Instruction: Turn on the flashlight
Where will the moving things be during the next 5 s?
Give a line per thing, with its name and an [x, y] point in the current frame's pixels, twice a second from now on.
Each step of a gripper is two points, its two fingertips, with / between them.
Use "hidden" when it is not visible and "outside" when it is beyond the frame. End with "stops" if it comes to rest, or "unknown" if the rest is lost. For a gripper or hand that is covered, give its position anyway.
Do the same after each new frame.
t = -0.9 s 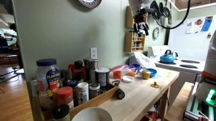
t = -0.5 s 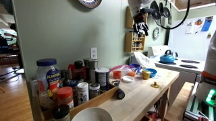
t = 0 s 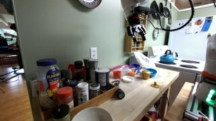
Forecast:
gripper: [144, 41]/[136, 42] [133, 54]/[119, 55] [132, 59]/[118, 60] [130, 69]/[122, 70] [125, 80]/[125, 80] [124, 84]/[124, 84] [121, 86]/[121, 86] stops

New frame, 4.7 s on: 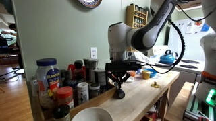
gripper: [119, 87]/[119, 87] [119, 87]/[119, 87] [119, 87]/[119, 87] [120, 87]/[120, 87] [122, 87]/[122, 87] [123, 89]/[123, 89] [124, 91]/[124, 91] [127, 87]/[122, 87] [131, 76]/[119, 76] [134, 67]/[119, 68] [140, 58]/[125, 59]

